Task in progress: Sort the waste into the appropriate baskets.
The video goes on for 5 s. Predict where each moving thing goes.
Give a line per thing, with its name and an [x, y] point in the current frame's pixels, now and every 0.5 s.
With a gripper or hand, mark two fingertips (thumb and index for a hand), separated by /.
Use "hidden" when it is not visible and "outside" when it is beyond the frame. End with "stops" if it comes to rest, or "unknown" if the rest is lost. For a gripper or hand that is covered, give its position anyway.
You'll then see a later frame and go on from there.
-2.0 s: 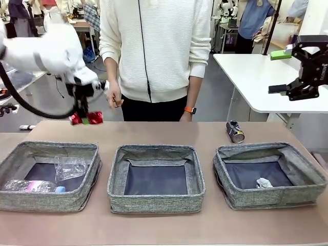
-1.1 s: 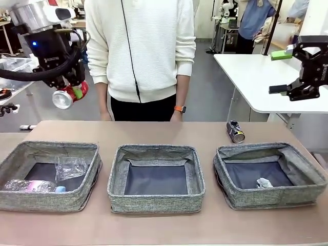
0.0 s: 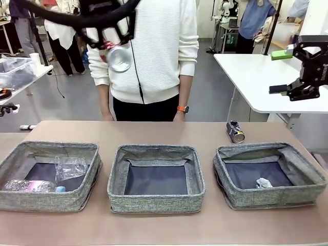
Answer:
crushed red can: [116, 57] [142, 38] [145, 36] [146, 36] [146, 36] [146, 36] [146, 36] [146, 36] [151, 68] [159, 135] [162, 147]
hand on the left: [114, 125]/[111, 132] [125, 125]/[122, 132] [129, 125]/[126, 132] [130, 125]/[127, 132] [134, 120]/[132, 129] [151, 109]/[150, 120] [154, 119]/[148, 130] stops
hand on the right: [173, 124]/[176, 132] [182, 124]/[185, 132] [186, 125]/[188, 132] stops
robot's left gripper: [128, 60]/[115, 63] [155, 39]/[143, 43] [156, 42]/[144, 46] [156, 42]/[144, 46] [156, 42]/[144, 45] [156, 42]/[144, 45] [156, 42]/[144, 45] [156, 42]/[144, 45] [160, 61]/[148, 65] [165, 138]/[154, 143] [170, 147]/[160, 150]

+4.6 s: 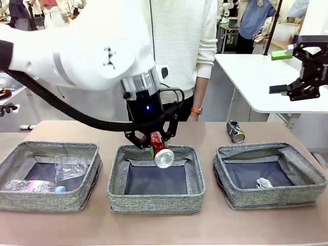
crushed red can: [161, 150] [162, 147] [163, 159] [165, 179] stops
hand on the left: [155, 120]/[149, 132] [155, 120]/[149, 132] [154, 120]/[148, 131] [147, 117]/[143, 127] [137, 112]/[137, 120] [128, 111]/[131, 116] [117, 121]/[115, 129] [116, 124]/[112, 131] [122, 124]/[119, 132] [127, 124]/[124, 132] [129, 124]/[127, 132]
hand on the right: [187, 124]/[189, 132] [186, 124]/[188, 131] [186, 124]/[188, 131] [184, 124]/[186, 131] [179, 124]/[181, 131] [172, 124]/[175, 131] [169, 124]/[172, 131] [170, 123]/[173, 131] [178, 121]/[181, 127] [199, 107]/[197, 115] [207, 100]/[224, 111]
robot's left gripper: [167, 147]/[156, 151] [171, 144]/[158, 149] [175, 140]/[155, 147] [180, 133]/[152, 145] [187, 114]/[159, 130] [99, 69]/[100, 105] [44, 78]/[48, 113] [37, 73]/[43, 108] [39, 76]/[44, 111] stops

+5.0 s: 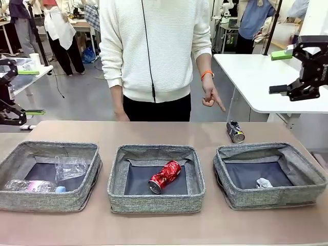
robot's right gripper: [269, 89]/[271, 57] [269, 89]/[271, 57] [263, 105]/[248, 88] [286, 100]/[260, 97] [278, 117]/[255, 114] [262, 132]/[243, 127] [248, 132]/[230, 129] [248, 132]/[230, 129] [242, 133]/[232, 131] [239, 132]/[229, 131] [236, 132]/[233, 131]

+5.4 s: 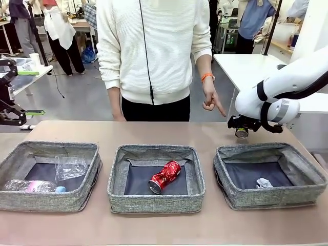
black soda can: [241, 128] [247, 112] [246, 102] [231, 96] [198, 71] [165, 46] [145, 32] stops
hand on the left: [127, 124]/[124, 132] [120, 124]/[117, 132] [112, 124]/[109, 132] [110, 124]/[108, 132] [114, 124]/[111, 132] [117, 124]/[115, 132] [121, 125]/[118, 132] [124, 124]/[122, 132] [126, 124]/[124, 132] stops
hand on the right: [208, 105]/[225, 116] [194, 111]/[199, 115] [177, 121]/[181, 127] [174, 123]/[177, 130] [176, 123]/[179, 130] [179, 123]/[182, 130] [181, 123]/[184, 131] [184, 124]/[186, 131] [184, 123]/[187, 131] [176, 120]/[178, 131] [165, 117]/[167, 131]
robot's right gripper: [237, 131]/[237, 131] [244, 109]/[244, 109] [228, 117]/[228, 117] [226, 113]/[226, 113] [168, 89]/[168, 89] [138, 57]/[138, 57] [137, 52]/[137, 52] stops

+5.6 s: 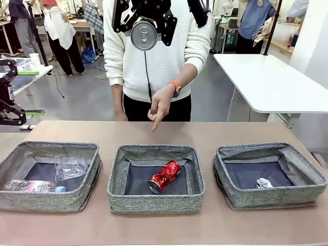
crushed red can: [165, 177] [165, 177] [165, 177] [165, 177] [162, 176] [157, 175] [152, 174] [149, 174] stops
black soda can: [145, 33] [144, 75] [149, 125] [160, 160] [164, 163] [165, 170] [166, 178] [166, 183] stops
hand on the left: [128, 122]/[125, 130] [128, 122]/[125, 130] [128, 121]/[125, 130] [127, 121]/[124, 130] [127, 122]/[124, 130] [126, 122]/[123, 130] [125, 122]/[122, 130] [122, 122]/[119, 130] [116, 124]/[113, 131] [113, 124]/[110, 132] [112, 125]/[109, 132]
hand on the right: [152, 113]/[153, 131] [152, 113]/[153, 130] [152, 113]/[153, 129] [152, 113]/[153, 129] [152, 112]/[153, 128] [152, 112]/[154, 128] [152, 113]/[156, 128] [153, 112]/[155, 125] [166, 115]/[167, 122] [175, 121]/[179, 128] [175, 123]/[178, 130]
robot's right gripper: [136, 53]/[136, 53] [135, 61]/[135, 61] [139, 154]/[139, 154] [147, 170]/[147, 170] [157, 170]/[153, 170] [162, 170]/[149, 170] [167, 166]/[144, 165] [170, 166]/[144, 164] [164, 131]/[143, 112] [236, 99]/[241, 63] [244, 101]/[248, 67]

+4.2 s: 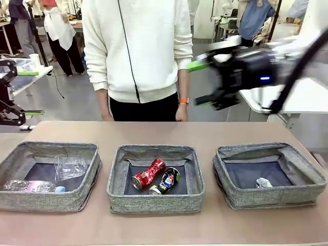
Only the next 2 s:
hand on the right: [176, 120]/[180, 125] [175, 122]/[178, 129] [176, 123]/[178, 131] [177, 124]/[180, 131] [179, 124]/[181, 132]
robot's right gripper: [187, 105]/[179, 73] [248, 101]/[252, 68] [243, 101]/[247, 66] stops

